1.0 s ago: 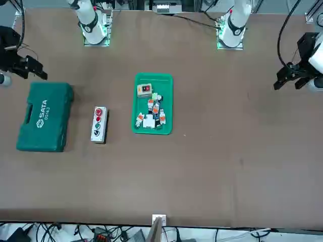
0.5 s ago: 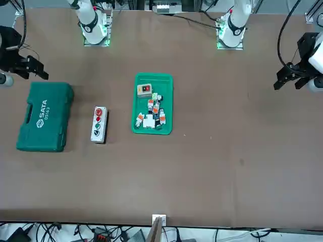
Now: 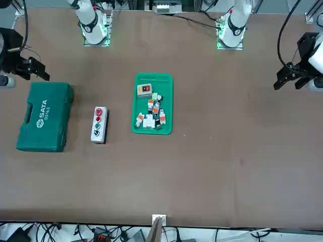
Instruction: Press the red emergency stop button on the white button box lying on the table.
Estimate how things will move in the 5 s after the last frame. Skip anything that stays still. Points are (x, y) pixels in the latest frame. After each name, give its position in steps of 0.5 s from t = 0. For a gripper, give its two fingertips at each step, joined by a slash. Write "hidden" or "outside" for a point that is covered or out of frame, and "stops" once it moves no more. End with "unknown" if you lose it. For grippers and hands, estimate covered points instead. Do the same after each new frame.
left gripper: (49, 80)/(29, 80) (50, 81)/(30, 81) (51, 84)/(36, 84) (48, 85)/(43, 85) (47, 85)/(45, 86) (62, 94)/(60, 95) (81, 106)/(79, 107) (94, 114)/(92, 115) (100, 112)/(98, 112) stops

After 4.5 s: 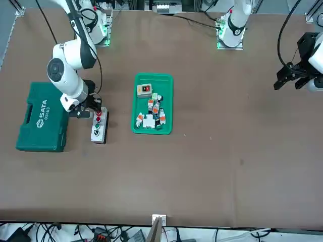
left gripper: (100, 111)/(98, 111) (101, 111)/(99, 112) (101, 111)/(99, 112) (101, 112)/(99, 112) (101, 112)/(99, 112) (101, 112)/(99, 113) (101, 113)/(99, 113) (99, 108)/(97, 109) (88, 103)/(86, 103) (69, 93)/(67, 94) (49, 87)/(47, 87)

